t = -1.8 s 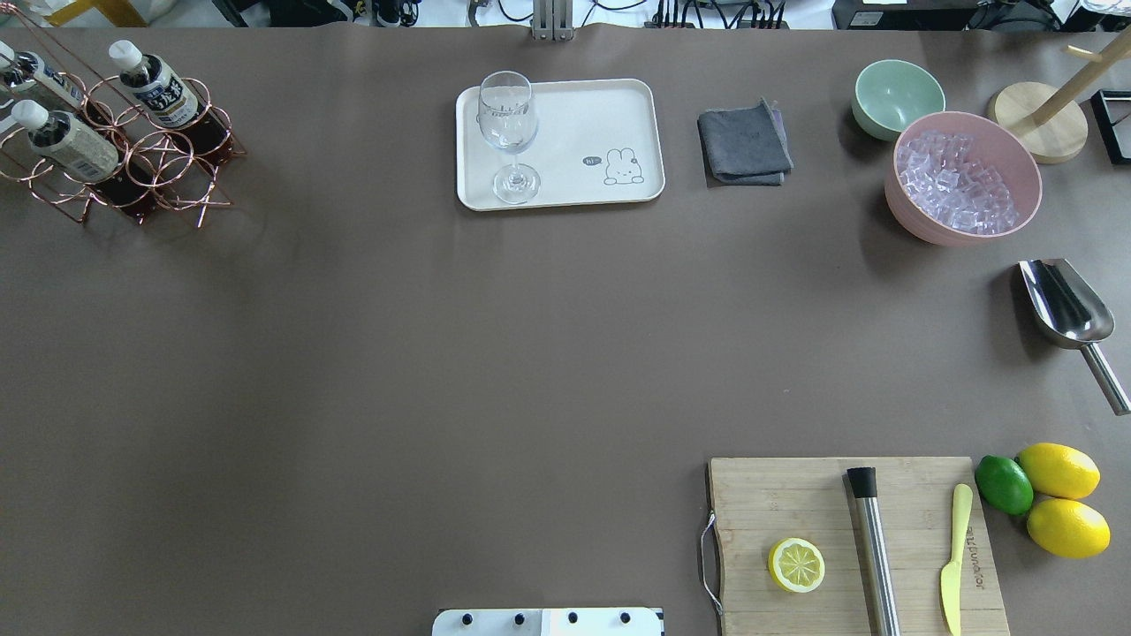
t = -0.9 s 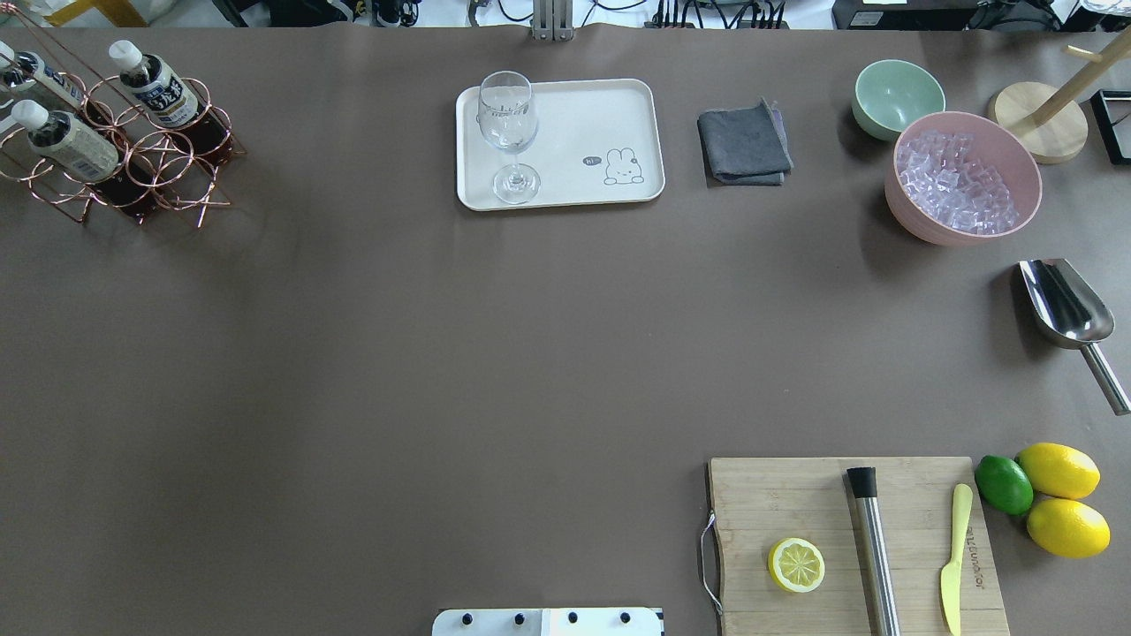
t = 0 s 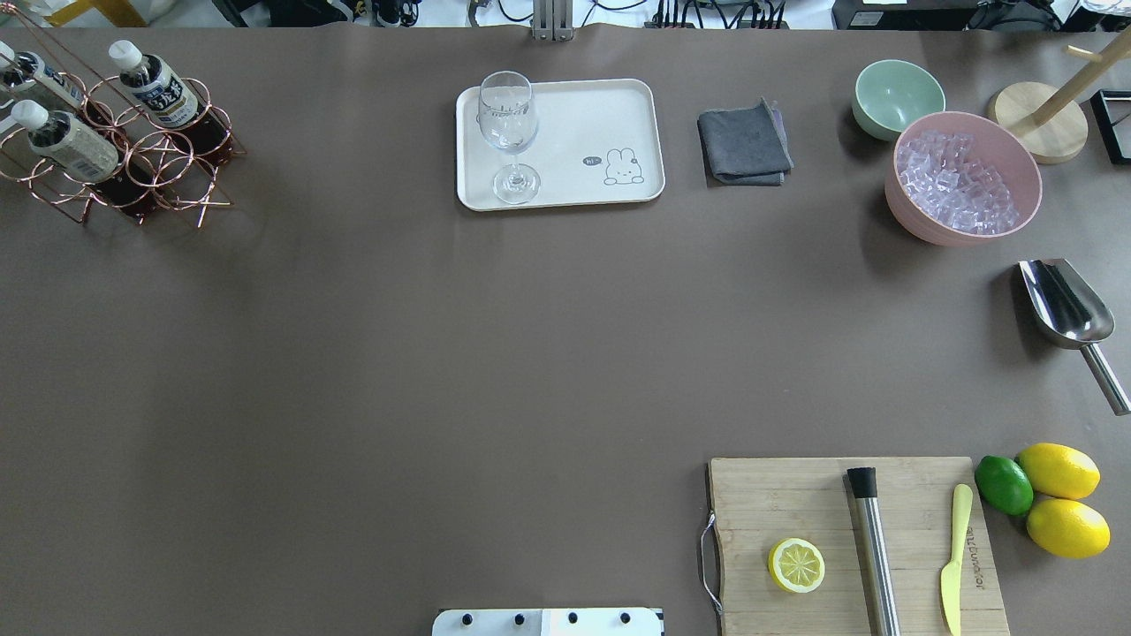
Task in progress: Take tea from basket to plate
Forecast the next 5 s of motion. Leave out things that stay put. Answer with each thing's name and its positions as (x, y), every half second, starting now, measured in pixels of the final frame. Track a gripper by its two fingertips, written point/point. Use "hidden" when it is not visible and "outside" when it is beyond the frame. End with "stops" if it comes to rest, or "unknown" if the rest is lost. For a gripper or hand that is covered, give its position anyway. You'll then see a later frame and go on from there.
robot's left gripper: outside outside outside outside outside outside outside outside outside/(7, 14) outside/(9, 37) outside/(0, 35)

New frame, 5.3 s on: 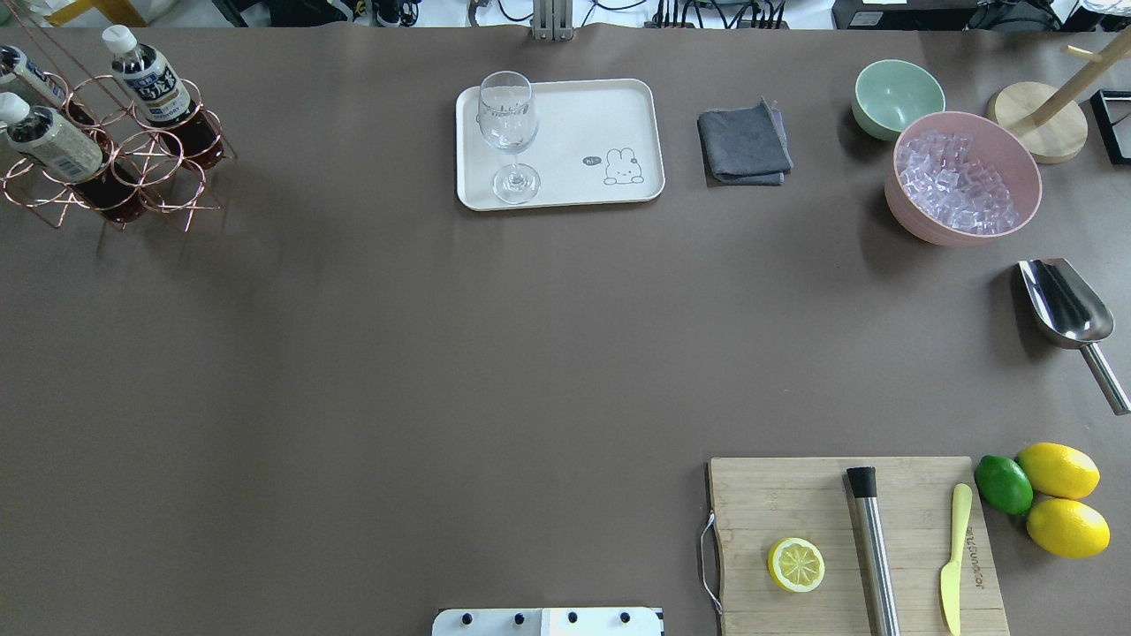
copper wire basket: (106, 136) (141, 136) (218, 174) (305, 217) (392, 259) (447, 277) (497, 296) (515, 355) (526, 339) (536, 361) (540, 348)
tea bottle with white cap: (166, 99) (208, 86) (299, 115) (383, 153) (467, 190) (515, 207) (559, 224) (581, 289) (590, 271) (599, 299) (602, 286)
tea bottle with white cap: (74, 159) (119, 157) (213, 192) (303, 237) (392, 282) (445, 301) (494, 321) (514, 381) (525, 364) (534, 388) (539, 372)
tea bottle with white cap: (39, 94) (59, 89) (121, 131) (209, 171) (297, 211) (350, 233) (399, 256) (420, 319) (433, 301) (446, 327) (454, 310)
robot's left gripper: outside (5, 23)/(11, 6) (119, 36)/(121, 17) (257, 97)/(258, 77) (352, 170)/(351, 151) (407, 196)/(405, 175) (468, 221)/(464, 199) (499, 252)/(495, 231) (514, 275)/(510, 254) (528, 280)/(524, 260) (533, 286)/(530, 266)

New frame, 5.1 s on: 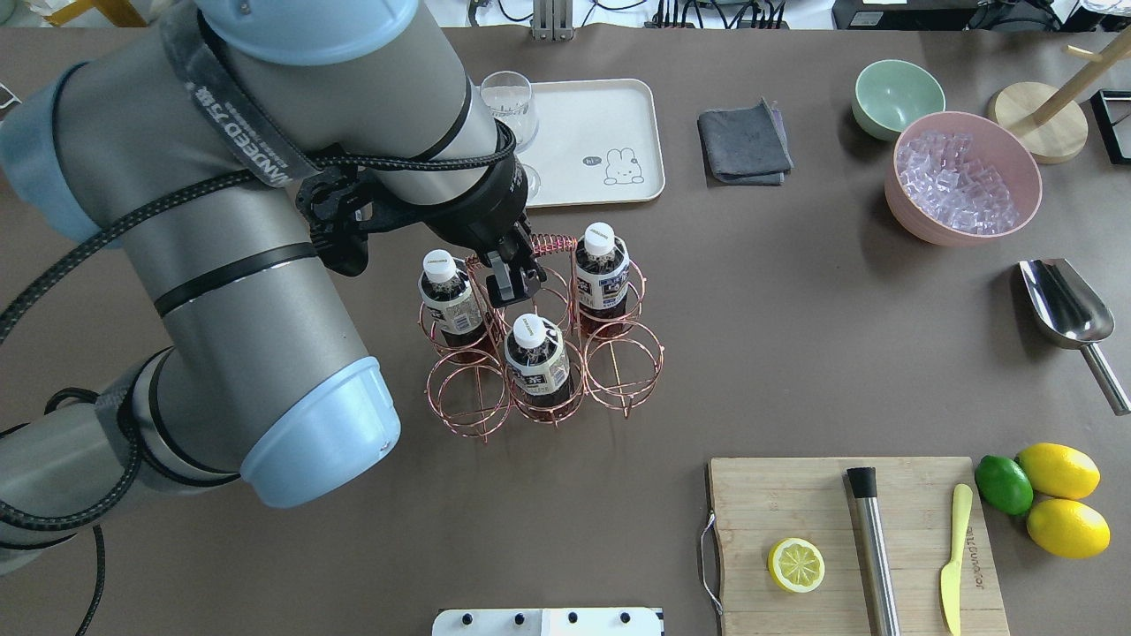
robot's right gripper: outside outside outside outside outside outside outside outside (1076, 137)/outside (898, 139)/(938, 95) (693, 187)/(732, 130)

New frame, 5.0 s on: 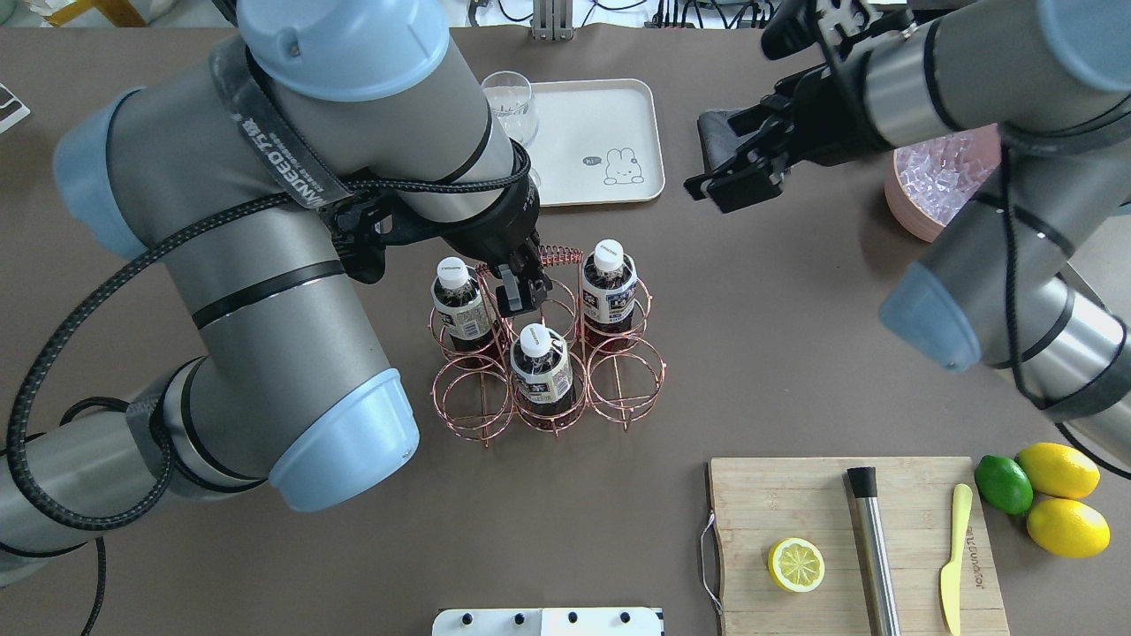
tea bottle with white cap: (610, 295) (610, 295) (610, 295) (610, 295) (610, 295) (611, 295) (612, 296) (611, 301) (614, 295) (634, 249) (655, 199)
robot's right gripper: (690, 189)/(729, 131) (602, 264)/(639, 204) (591, 284)/(626, 227) (593, 285)/(625, 233) (593, 277)/(620, 233) (593, 271)/(617, 233) (598, 263)/(611, 242) (596, 266)/(610, 245) (600, 260)/(613, 237) (630, 212)/(643, 189) (650, 135)/(666, 114)

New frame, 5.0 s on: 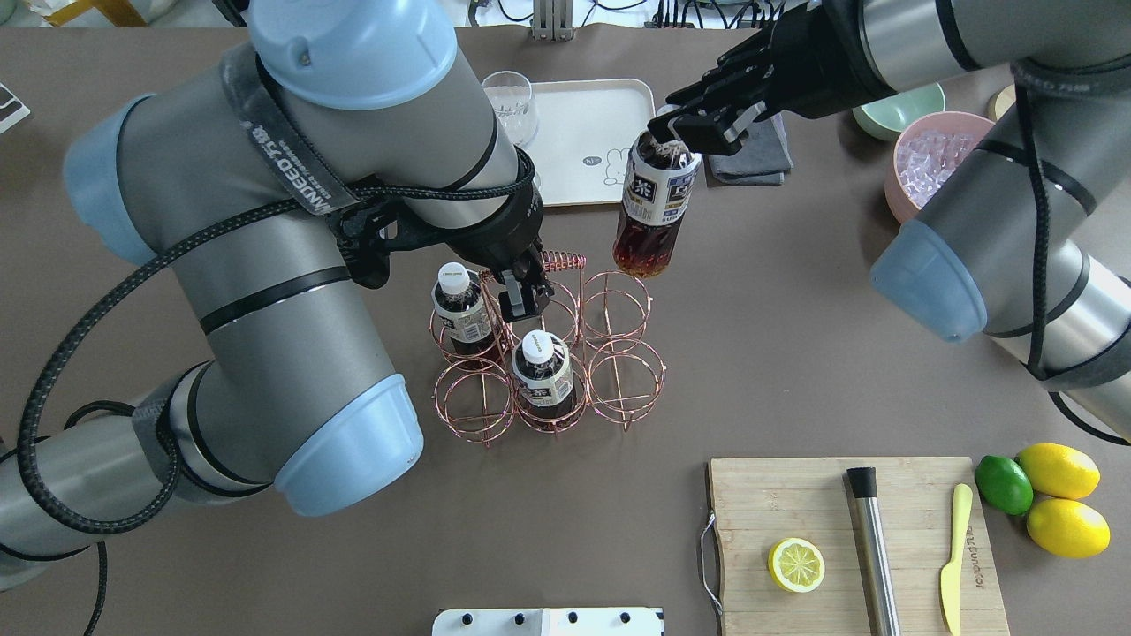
copper wire basket: (550, 355) (550, 355) (550, 355) (550, 355) (550, 355) (553, 332) (519, 296) (473, 272) (401, 236) (312, 208) (220, 204)
tea bottle with white cap: (656, 198) (683, 103) (665, 77) (643, 56) (618, 65) (609, 93) (608, 102) stops
tea bottle with white cap: (546, 380) (546, 380) (546, 380) (546, 380) (546, 380) (548, 358) (516, 325) (468, 302) (388, 267) (292, 237) (200, 225)
tea bottle with white cap: (465, 314) (465, 314) (465, 314) (465, 314) (465, 314) (468, 297) (434, 263) (388, 238) (317, 197) (236, 159) (161, 144)
robot's left gripper: (544, 300)/(541, 281) (544, 300)/(541, 281) (547, 305)/(545, 286) (546, 305)/(544, 285) (545, 304)/(542, 285) (529, 283)/(526, 263) (489, 233)/(486, 214) (425, 199)/(423, 179) (321, 157)/(324, 138) (204, 119)/(210, 100) (93, 103)/(103, 85)
robot's right gripper: (651, 134)/(666, 112) (679, 29)/(698, 11) outside outside (603, 7)/outside (597, 43)/(615, 31) (597, 51)/(615, 39) (596, 56)/(624, 38) (601, 59)/(653, 24) (636, 6)/outside outside

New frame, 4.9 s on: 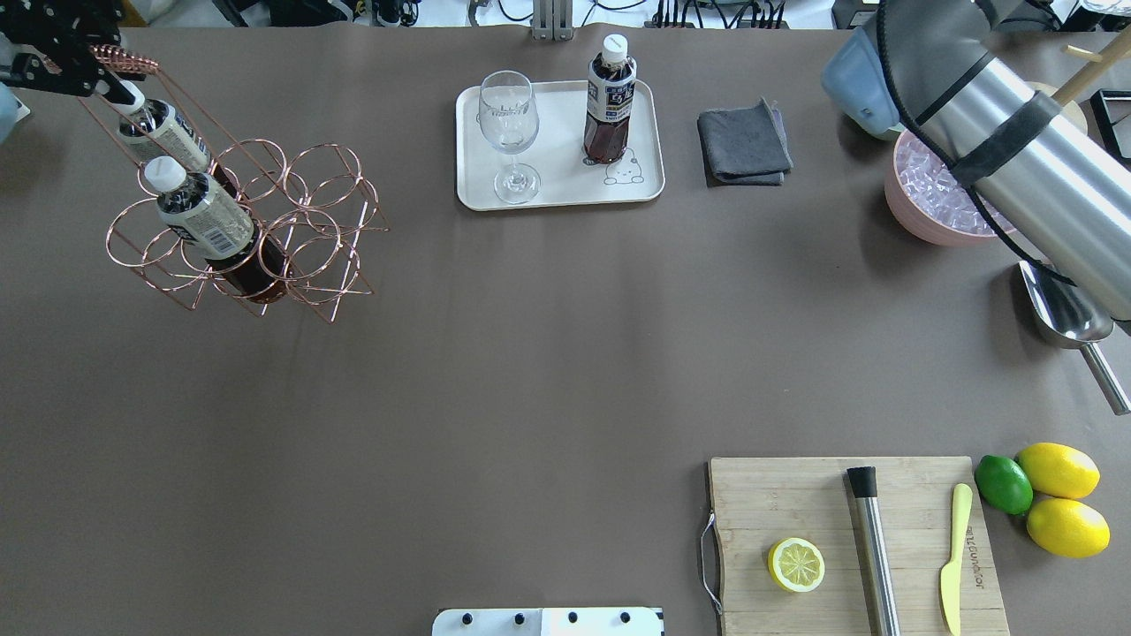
copper wire basket: (239, 208) (173, 192) (133, 177) (99, 148) (88, 131) (83, 127) (84, 127) (85, 127) (81, 129) (103, 138) (106, 140)
tea bottle with white cap: (219, 230) (148, 213) (101, 196) (62, 161) (48, 142) (43, 136) (46, 136) (49, 136) (46, 138) (71, 147) (71, 147)
tea bottle with white cap: (178, 148) (114, 132) (73, 121) (36, 93) (25, 79) (22, 78) (23, 79) (24, 79) (22, 82) (39, 87) (42, 88)
robot's left gripper: (123, 107)/(131, 89) (33, 94)/(44, 77) outside outside outside outside outside outside outside outside outside
robot's right gripper: outside outside (907, 15)/(979, 8) (1043, 70)/(1119, 67) outside outside outside outside outside stops

